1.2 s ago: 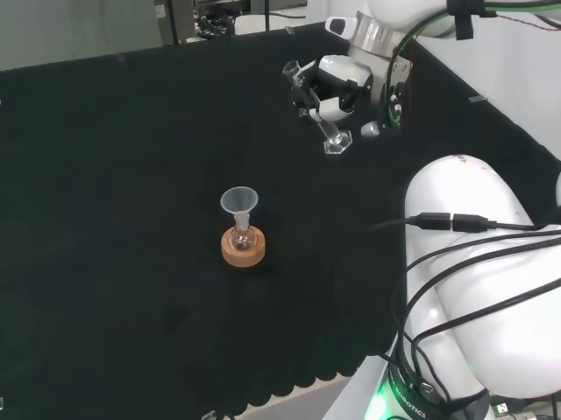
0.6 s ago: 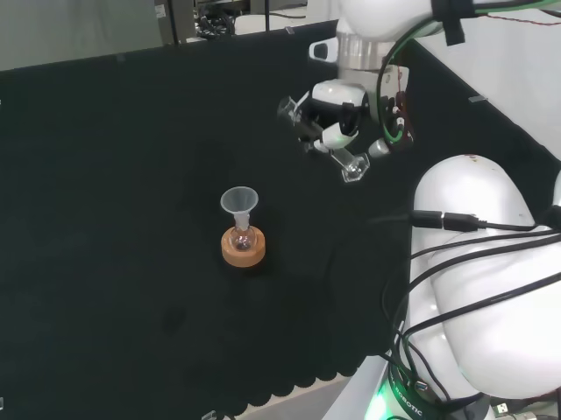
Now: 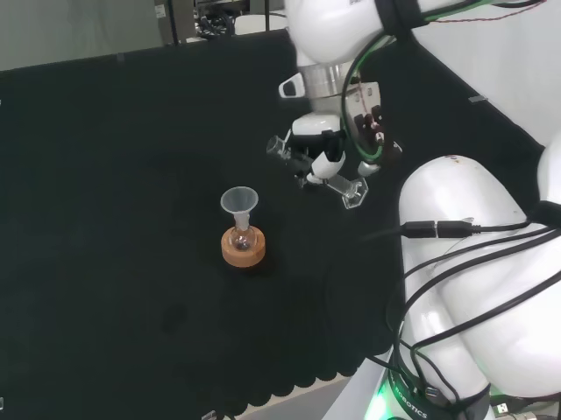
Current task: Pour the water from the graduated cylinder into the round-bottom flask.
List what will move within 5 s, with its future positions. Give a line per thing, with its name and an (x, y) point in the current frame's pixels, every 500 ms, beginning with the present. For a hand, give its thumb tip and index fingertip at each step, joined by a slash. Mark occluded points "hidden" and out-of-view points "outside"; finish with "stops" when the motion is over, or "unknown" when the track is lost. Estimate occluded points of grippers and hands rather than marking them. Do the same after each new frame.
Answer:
clear glass graduated cylinder: (316, 171) (314, 183) (312, 184) (310, 185) (308, 186) (310, 184) (311, 183) (310, 183) (308, 182) stops
white and black robot hand: (301, 182)/(290, 154) (299, 197)/(286, 171) (298, 199)/(282, 174) (297, 201)/(278, 177) (296, 203)/(274, 180) (299, 202)/(276, 180) (300, 202)/(277, 180) (299, 202)/(276, 179) (297, 202)/(274, 179) stops

